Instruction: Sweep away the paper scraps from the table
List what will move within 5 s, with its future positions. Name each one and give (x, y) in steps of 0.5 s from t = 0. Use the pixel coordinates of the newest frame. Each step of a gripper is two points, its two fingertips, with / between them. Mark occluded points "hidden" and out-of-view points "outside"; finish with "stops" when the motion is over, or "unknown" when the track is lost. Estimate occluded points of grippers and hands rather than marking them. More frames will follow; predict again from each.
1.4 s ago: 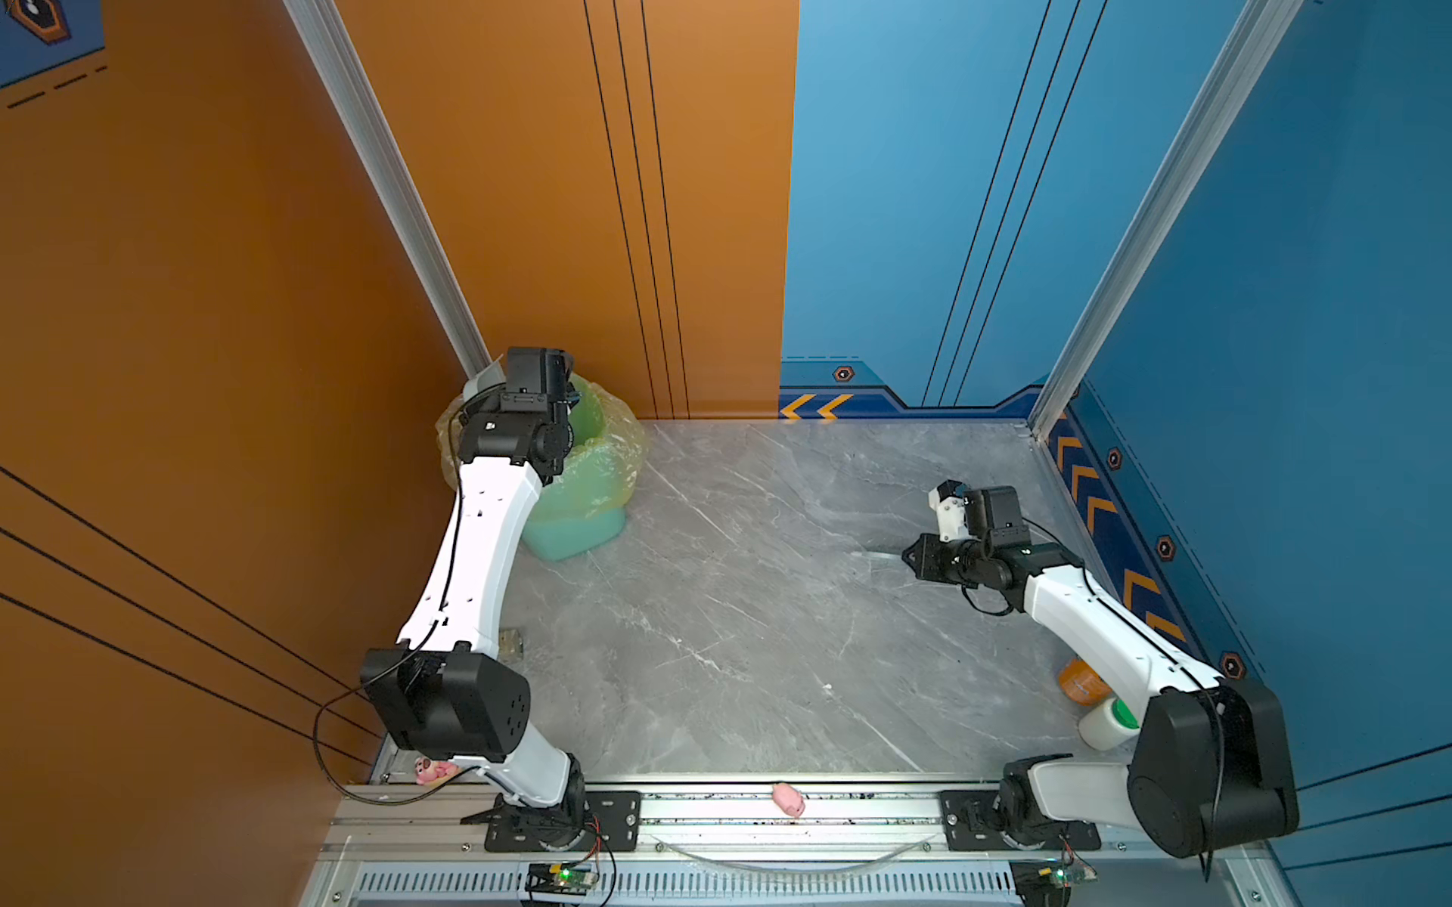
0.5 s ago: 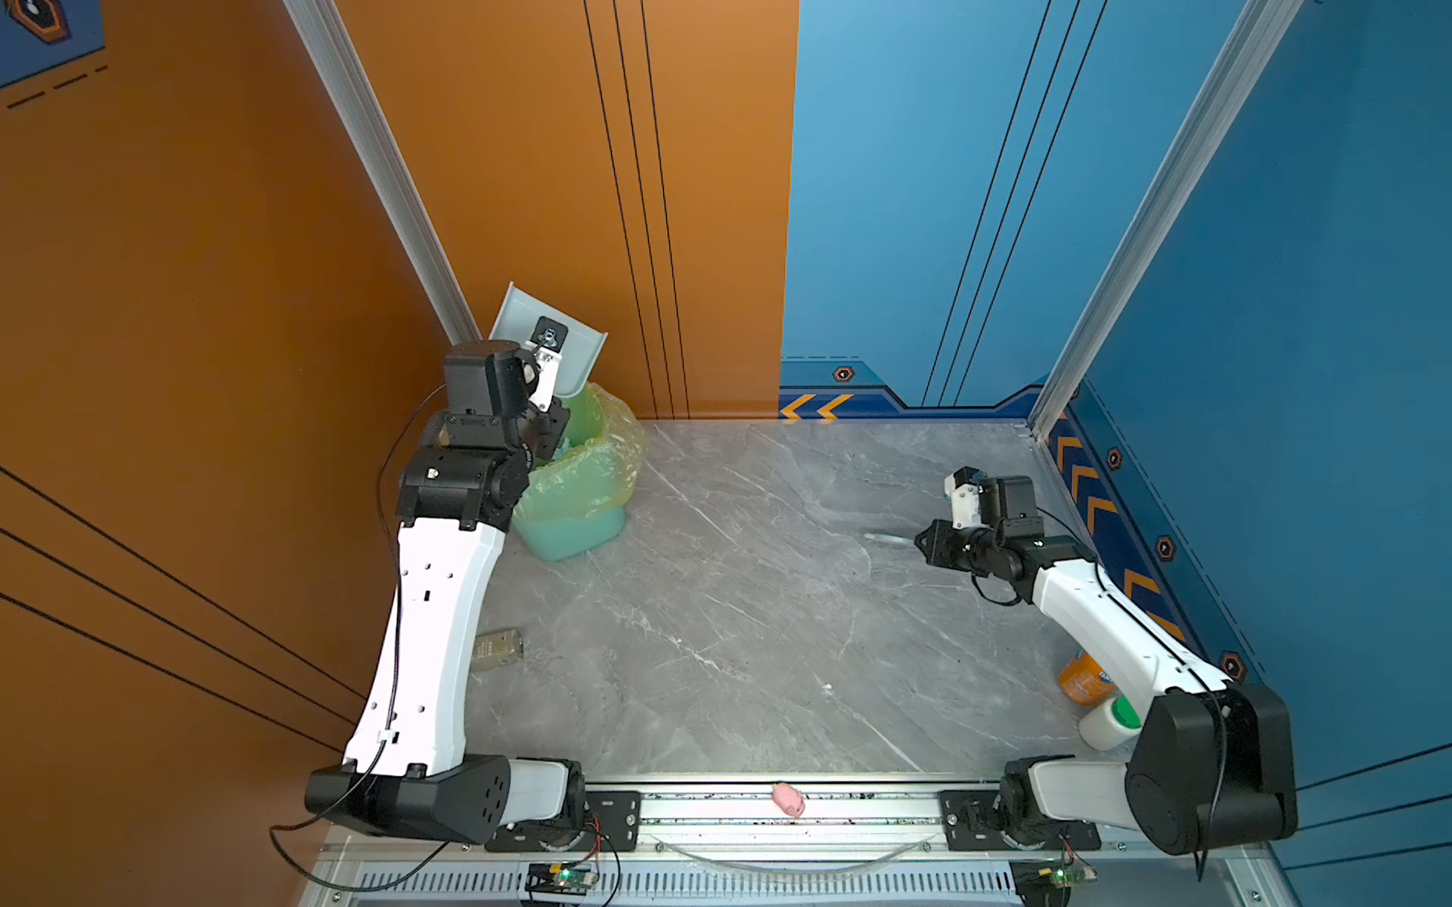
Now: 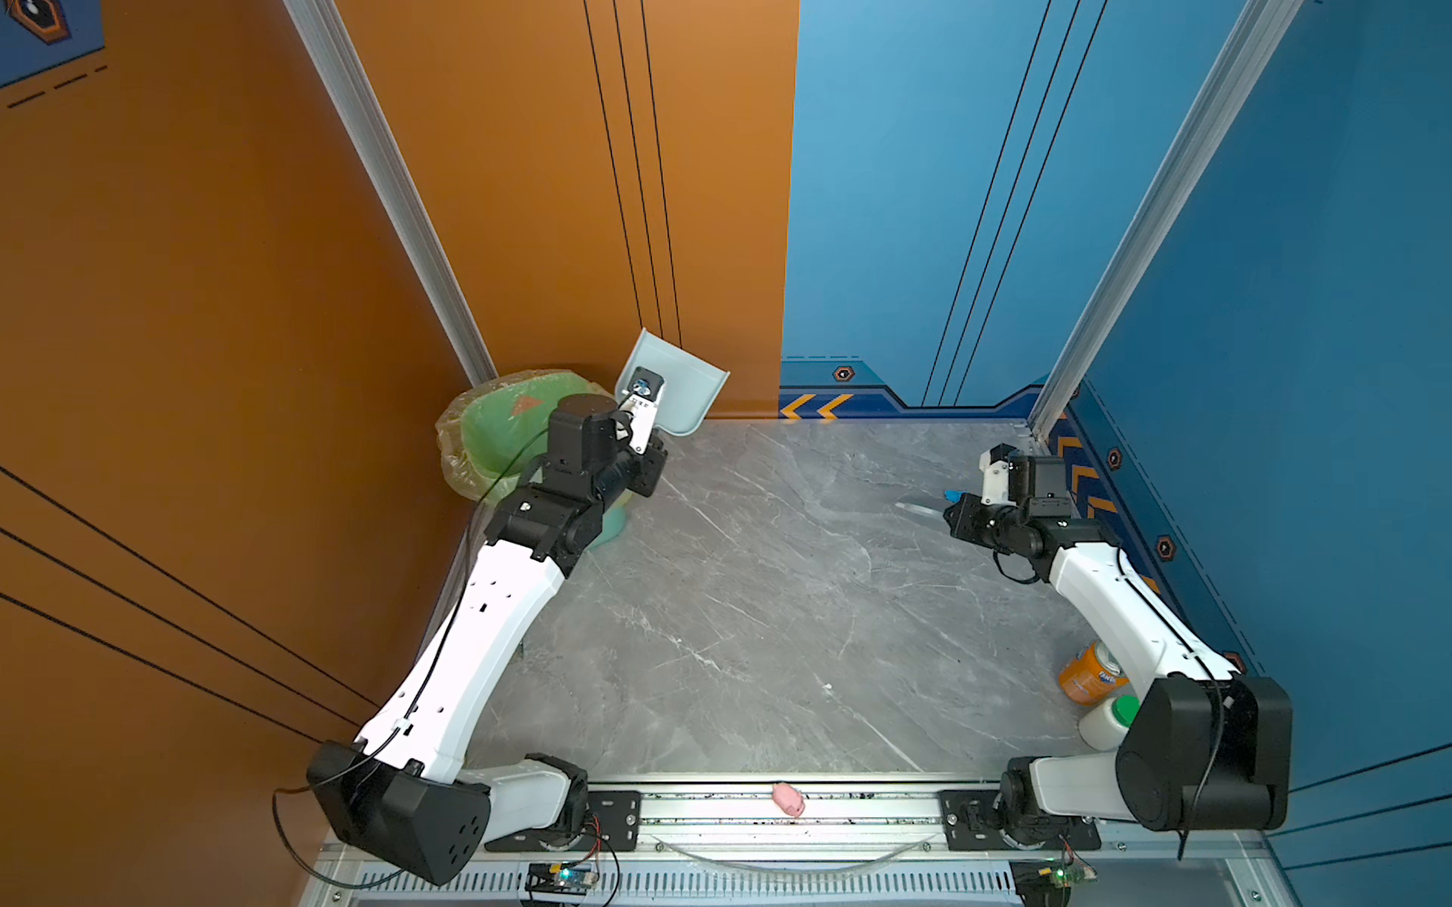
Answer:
pale blue dustpan: (669, 388) (720, 434) (771, 480) (814, 526) (821, 571) (821, 585) stops
pale blue hand brush: (932, 512) (957, 503) (981, 493) (997, 486) (980, 492) (953, 503) (880, 542) (892, 535) (887, 534) (864, 547) (851, 569)
blue paper scrap: (960, 499) (960, 499) (960, 499) (960, 499) (960, 499) (939, 503) (858, 551) (848, 553) (844, 553) (837, 568) (827, 593)
robot's left gripper: (644, 428)/(655, 433) (727, 470)/(736, 476) (762, 512)/(770, 517) (788, 551)/(795, 556) (789, 593)/(797, 598) (789, 603)/(797, 608) stops
robot's right gripper: (947, 514)/(955, 516) (971, 508)/(980, 511) (994, 507)/(1002, 512) (1004, 486)/(1012, 491) (988, 496)/(996, 501) (963, 509)/(971, 513) (893, 544)/(901, 547) (902, 535)/(911, 538) (900, 537)/(909, 539) (875, 540)/(883, 541) (858, 569)/(866, 569)

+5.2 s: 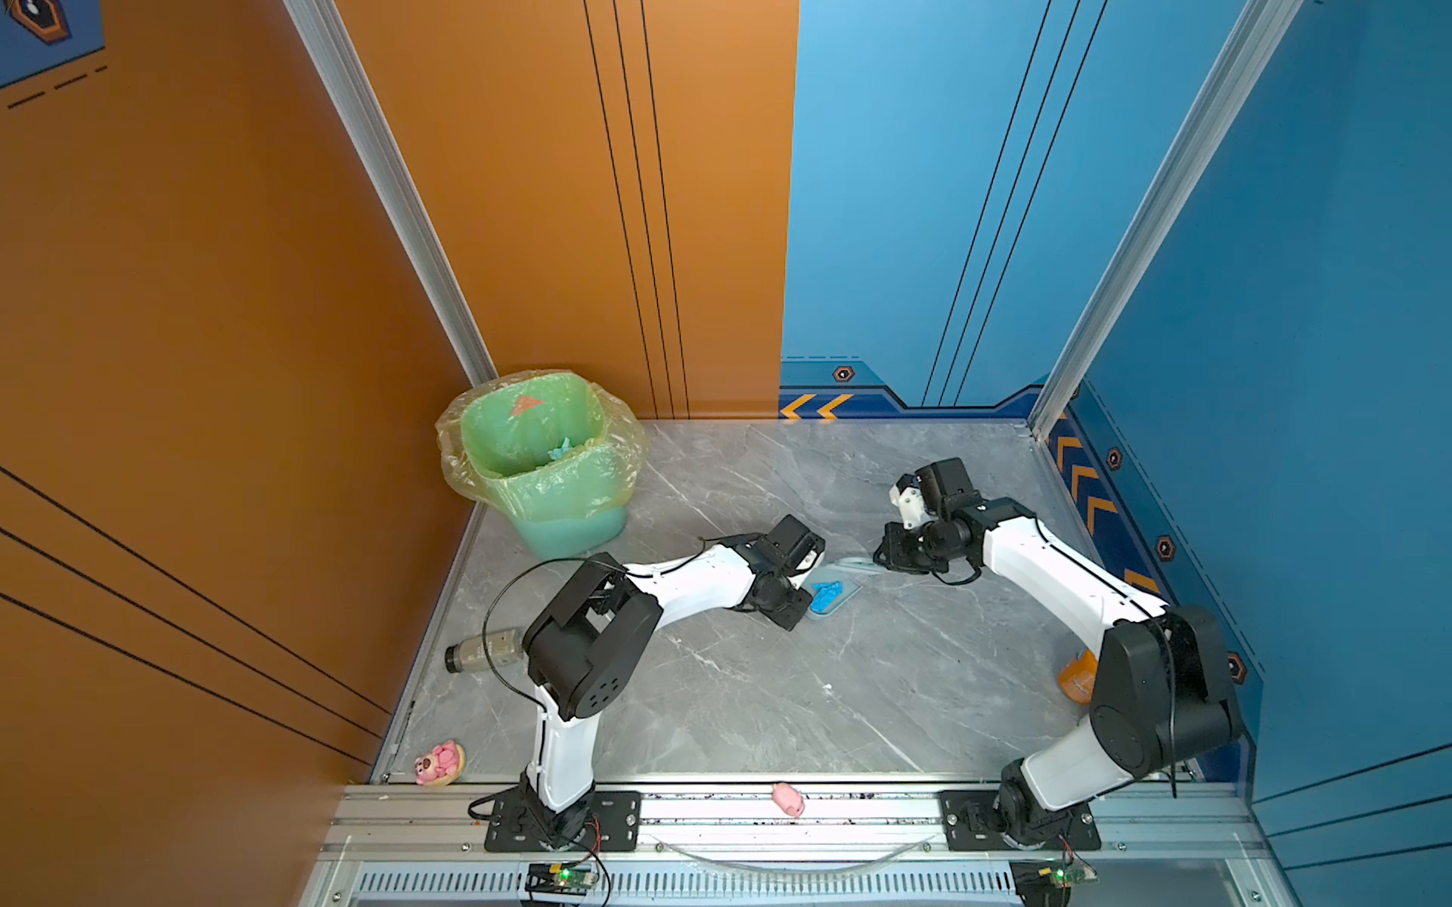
pale blue dustpan: (826, 590) (755, 533) (685, 476) (623, 426) (596, 399) (568, 373) (543, 355) (555, 361) (576, 372) (597, 383) (656, 465)
pale blue hand brush: (862, 565) (874, 560) (886, 555) (896, 551) (895, 552) (894, 553) (894, 555) (891, 557) (888, 560) (885, 562) (862, 551)
blue paper scrap: (826, 596) (759, 538) (691, 480) (638, 433) hidden hidden hidden hidden hidden hidden hidden
robot's left gripper: (788, 607)/(795, 612) (777, 581)/(785, 587) (708, 517)/(718, 521) (594, 468)/(605, 467) (569, 443)/(575, 436) (580, 417)/(580, 410) (562, 393)/(558, 386) (552, 391)/(547, 384) (555, 393)/(551, 385) (612, 432)/(616, 426) (663, 511)/(671, 508)
robot's right gripper: (876, 559)/(884, 560) (912, 546)/(919, 549) (915, 547)/(923, 550) (911, 549)/(919, 553) (910, 551)/(917, 554) (909, 550)/(917, 554) (909, 553)/(916, 557) (909, 558)/(916, 561) (910, 555)/(917, 559) (900, 558)/(907, 561) (882, 551)/(889, 552)

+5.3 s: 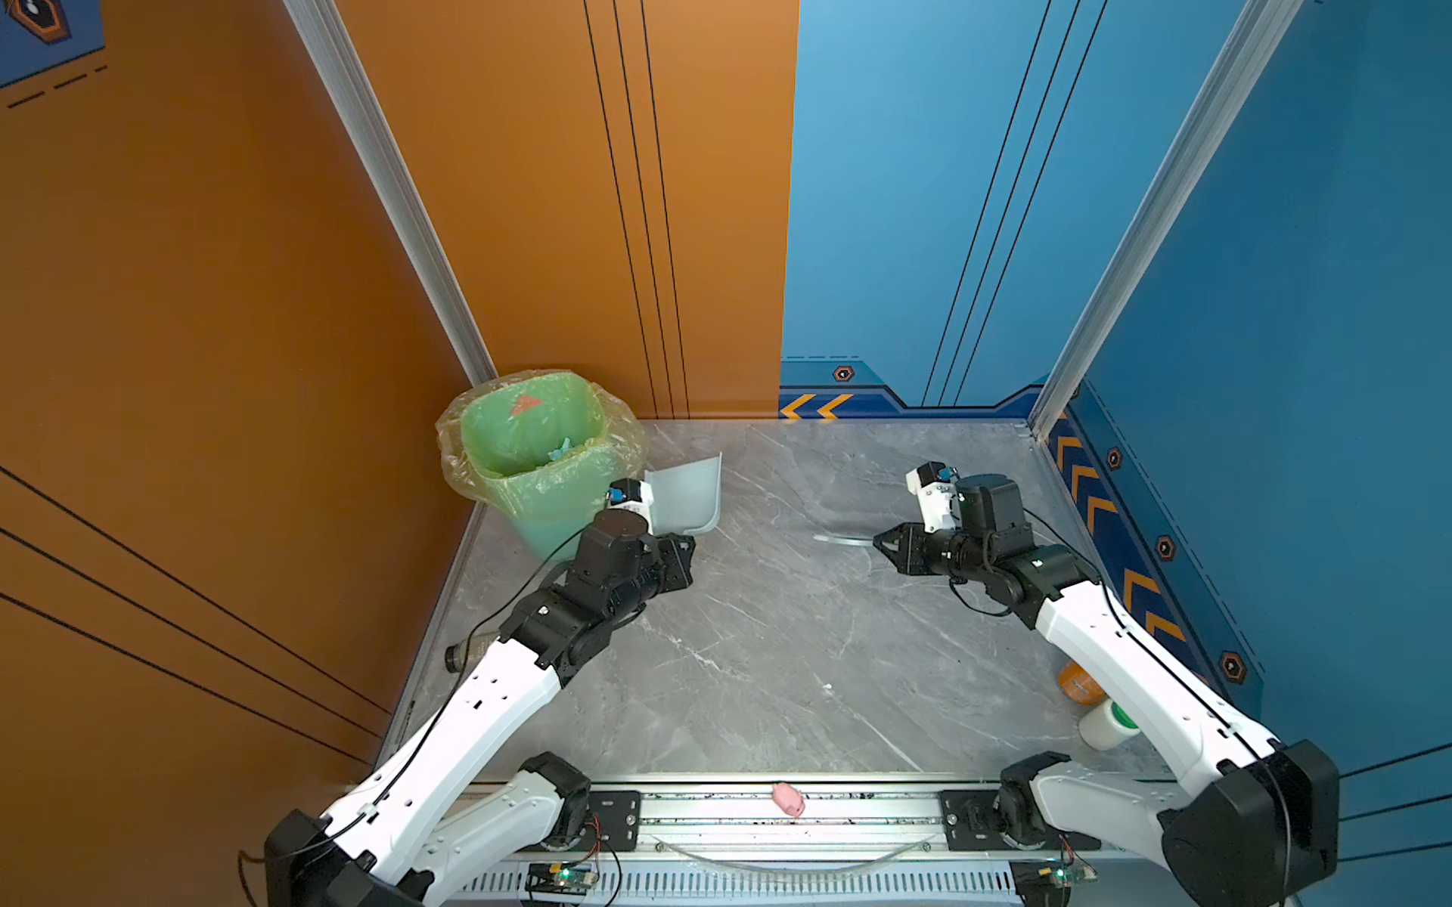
pale blue dustpan: (683, 501) (692, 543) (716, 564) (738, 569) (740, 571) stops
pale blue hand brush: (855, 542) (851, 534) (845, 535) (835, 541) (820, 548) (804, 556) (786, 565) (756, 572) (739, 570) (737, 574) (736, 582)
robot's left gripper: (683, 545)/(693, 543) (686, 591)/(696, 589) (707, 599)/(716, 597) (732, 606)/(741, 605) (730, 604)/(751, 600) (717, 597)/(750, 590) (672, 609)/(726, 596) (655, 619)/(708, 603) stops
robot's right gripper: (876, 541)/(884, 542) (871, 538)/(879, 537) (866, 539)/(873, 537) (853, 546)/(861, 544) (845, 549)/(853, 547) (834, 558)/(842, 555) (803, 571)/(810, 567) (767, 577)/(774, 572) (750, 574)/(758, 569) stops

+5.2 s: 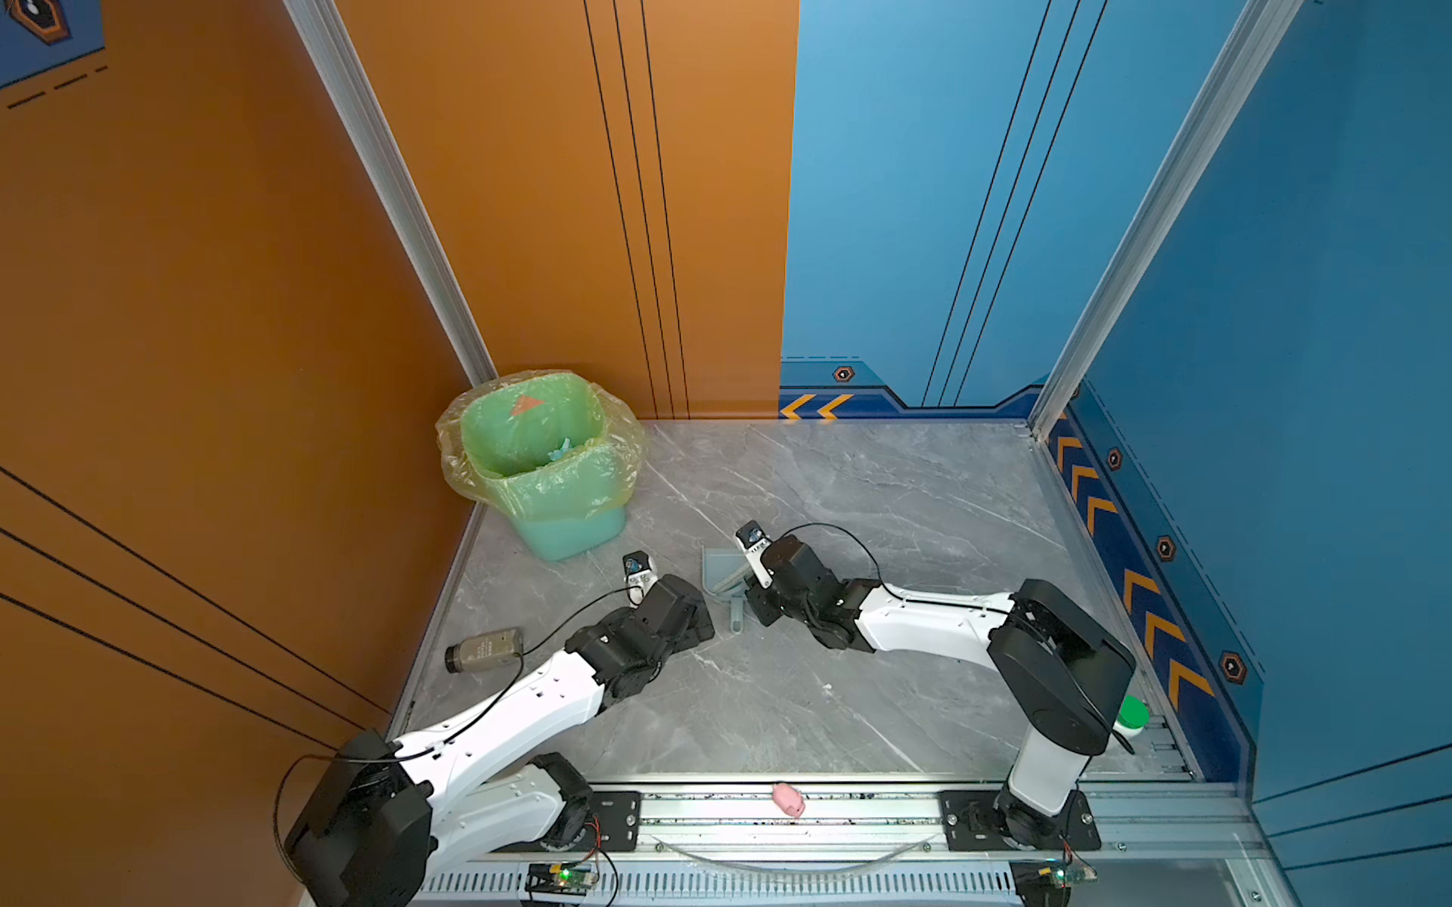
robot's left gripper: (645, 623)/(698, 605) (644, 623)/(698, 605) (642, 623)/(696, 605) (630, 613)/(686, 600) (609, 617)/(667, 607) (590, 607)/(652, 604) (571, 588)/(633, 588) (554, 589)/(615, 586) (543, 584)/(603, 579) (556, 581)/(613, 579) (564, 562)/(619, 562)
robot's right gripper: (746, 580)/(756, 572) (743, 589)/(757, 578) (746, 589)/(761, 578) (784, 585)/(806, 570) (844, 575)/(874, 562) (887, 576)/(923, 568) (927, 571)/(965, 568) (967, 570)/(1007, 574) (966, 563)/(1006, 567) (962, 546)/(1002, 550) (946, 547)/(985, 549)

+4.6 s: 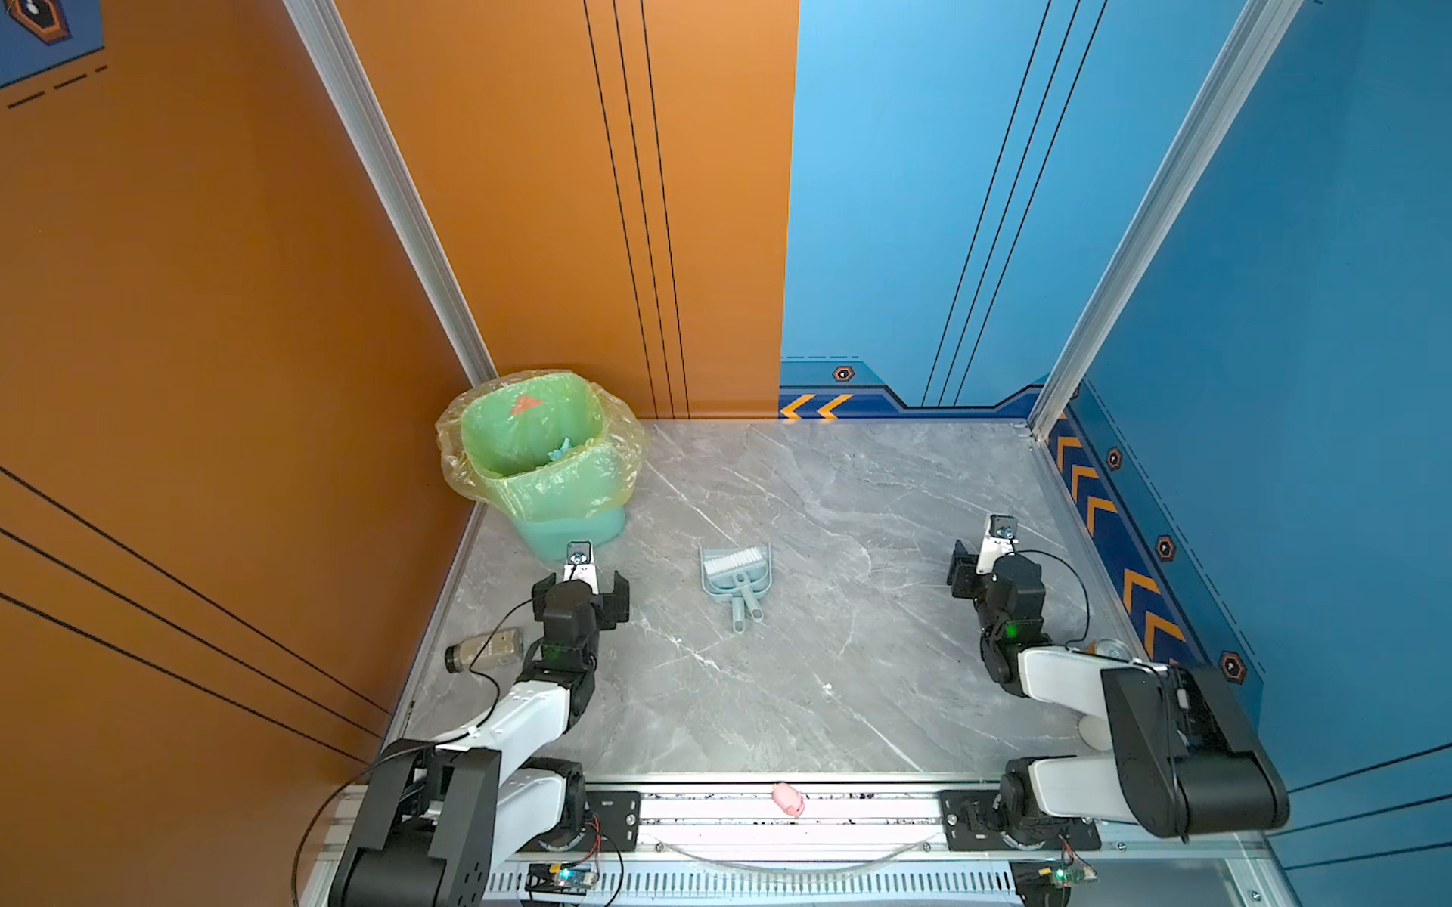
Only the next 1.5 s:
robot's left gripper: (557, 576)/(613, 574) (566, 560)/(622, 560) (572, 550)/(627, 552) (579, 549)/(632, 551)

